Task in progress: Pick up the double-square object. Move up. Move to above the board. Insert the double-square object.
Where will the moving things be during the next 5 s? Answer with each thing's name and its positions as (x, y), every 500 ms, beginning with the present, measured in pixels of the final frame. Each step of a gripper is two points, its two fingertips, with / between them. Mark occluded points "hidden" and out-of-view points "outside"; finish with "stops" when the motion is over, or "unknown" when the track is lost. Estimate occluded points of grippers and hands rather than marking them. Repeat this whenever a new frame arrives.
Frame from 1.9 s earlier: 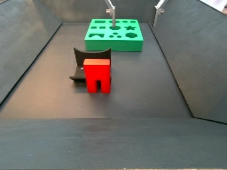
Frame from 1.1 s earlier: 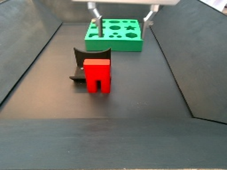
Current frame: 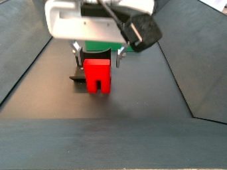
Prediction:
red double-square block: (98, 75) (100, 75) (101, 75) (103, 76) (101, 62) (91, 34) (78, 8) (71, 6) (68, 6) stops
gripper: (84, 63)/(115, 66) (90, 72)/(109, 73) (93, 72)/(107, 73) (96, 72)/(110, 73) (94, 58)/(109, 59) (83, 30)/(99, 29) outside outside outside stops

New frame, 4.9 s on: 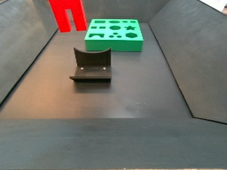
red double-square block: (67, 6) (67, 6) (67, 6) (67, 6) (69, 4) (81, 1) hidden hidden hidden hidden hidden

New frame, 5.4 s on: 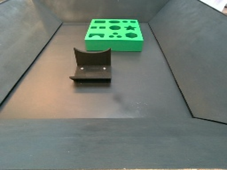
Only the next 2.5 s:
red double-square block: hidden hidden (92, 0) (93, 0) (96, 9) (99, 12)
gripper: outside outside outside outside (92, 5)/(101, 7) (97, 9)/(106, 10)

